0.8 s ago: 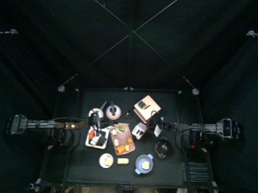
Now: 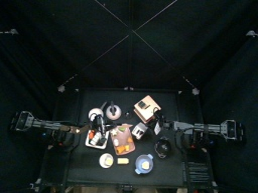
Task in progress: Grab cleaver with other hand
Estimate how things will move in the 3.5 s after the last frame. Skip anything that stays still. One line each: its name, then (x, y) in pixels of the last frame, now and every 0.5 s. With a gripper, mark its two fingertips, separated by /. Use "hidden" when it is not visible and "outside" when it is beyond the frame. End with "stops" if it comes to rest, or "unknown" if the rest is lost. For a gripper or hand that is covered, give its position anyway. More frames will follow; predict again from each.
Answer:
black-handled cleaver: (124, 126) (125, 133) (125, 129) (125, 132) (125, 130) (125, 129) (123, 131) (123, 134)
robot's left gripper: (115, 123)/(115, 128) (117, 125)/(117, 130) (117, 123)/(117, 128) (117, 130)/(116, 136) (116, 129)/(117, 135) (115, 130)/(116, 136) (113, 130)/(114, 136) (111, 133)/(111, 139)
robot's right gripper: (145, 127)/(146, 124) (145, 126)/(147, 123) (145, 126)/(147, 123) (145, 126)/(146, 123) (147, 125)/(149, 122) (150, 125)/(154, 122) (139, 133)/(140, 127) (135, 137)/(136, 127)

